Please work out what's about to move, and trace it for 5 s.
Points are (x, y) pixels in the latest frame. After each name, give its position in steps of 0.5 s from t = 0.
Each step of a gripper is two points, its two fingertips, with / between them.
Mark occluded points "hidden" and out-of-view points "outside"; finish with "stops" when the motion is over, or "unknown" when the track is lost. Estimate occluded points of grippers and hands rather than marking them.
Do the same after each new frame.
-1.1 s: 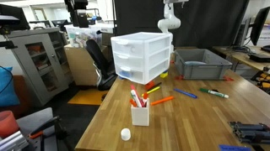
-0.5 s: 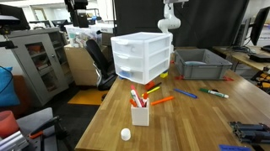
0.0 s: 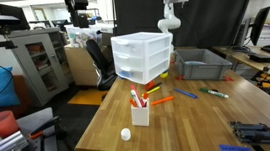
gripper: (86, 27)/(79, 27) (94, 42)/(84, 39) (101, 47)/(90, 44) (104, 54)/(93, 51) (113, 73)/(97, 72) (116, 78)/(99, 77) (120, 76)/(102, 77) (134, 80)/(115, 84) (144, 89)/(126, 93) (148, 95)/(135, 97) (145, 97)/(142, 98)

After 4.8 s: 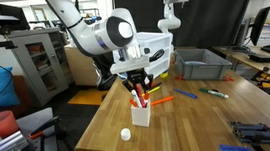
pink pen: (141, 99) (142, 95) (139, 86) (135, 76) (124, 80) (106, 95) (102, 106) (109, 106) (114, 110) stops
gripper: (147, 97)/(139, 98) (145, 94)/(142, 95) (138, 83)/(135, 84) (140, 70)/(137, 70) (133, 74)/(131, 73) (112, 91)/(110, 90) (106, 104)/(104, 104) (113, 103)/(110, 103) (122, 104)/(113, 104) (127, 99)/(111, 99) (117, 91)/(103, 88)

